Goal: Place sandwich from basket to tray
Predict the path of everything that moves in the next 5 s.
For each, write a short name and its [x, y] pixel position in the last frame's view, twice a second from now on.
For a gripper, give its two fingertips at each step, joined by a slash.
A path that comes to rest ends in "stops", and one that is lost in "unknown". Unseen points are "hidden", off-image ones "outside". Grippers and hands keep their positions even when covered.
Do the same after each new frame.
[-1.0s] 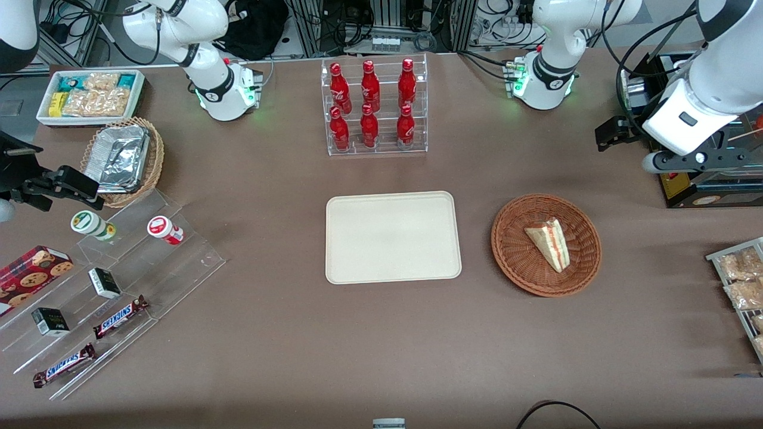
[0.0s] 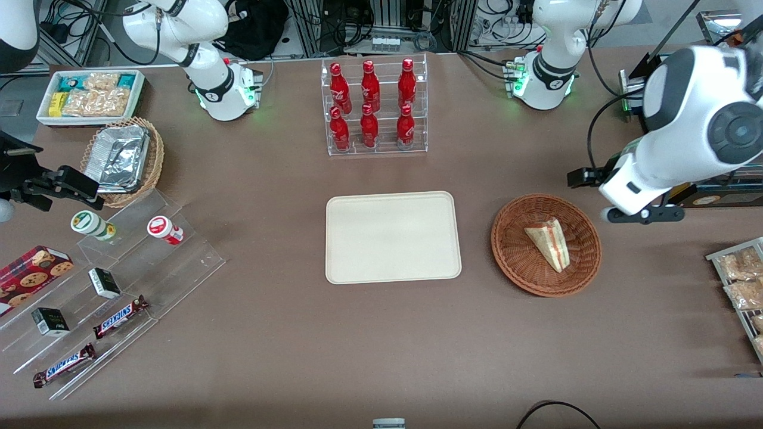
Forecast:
triangular sandwich: [550, 243] [550, 243] [550, 243] [550, 243] [550, 243] [549, 244] [537, 243] [512, 241] [460, 242] [424, 243] [413, 242]
gripper: [575, 184]/[617, 182] [557, 203]/[594, 202] [547, 217]/[581, 213] [545, 230]/[573, 215] [539, 240]/[562, 220] [537, 238]/[554, 222] [547, 229]/[553, 223] [507, 218]/[512, 216] [452, 223]/[457, 221] [410, 225]/[415, 224] [391, 224]/[395, 223]

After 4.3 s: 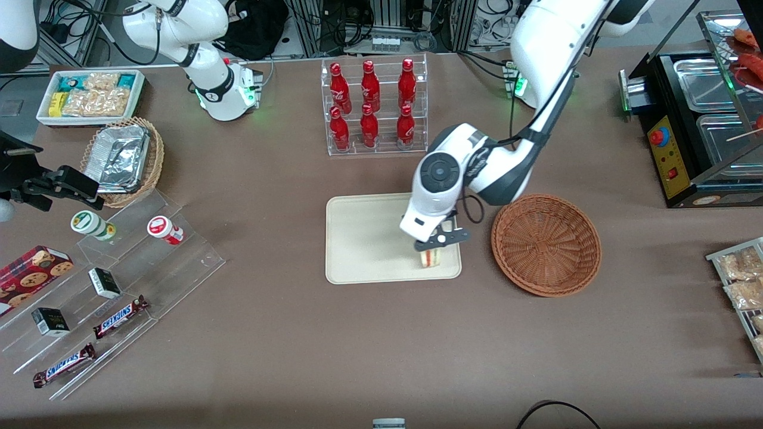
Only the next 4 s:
triangular sandwich: [429, 243] [418, 242] [407, 242] [395, 241] stops
gripper: [426, 225]/[432, 224] [395, 225]/[400, 223] [390, 226]/[398, 223] [376, 227]/[406, 218] [396, 213]/[430, 201] [439, 230]/[473, 217] [509, 233]/[547, 221] [564, 206]/[607, 198] [598, 176]/[644, 173]

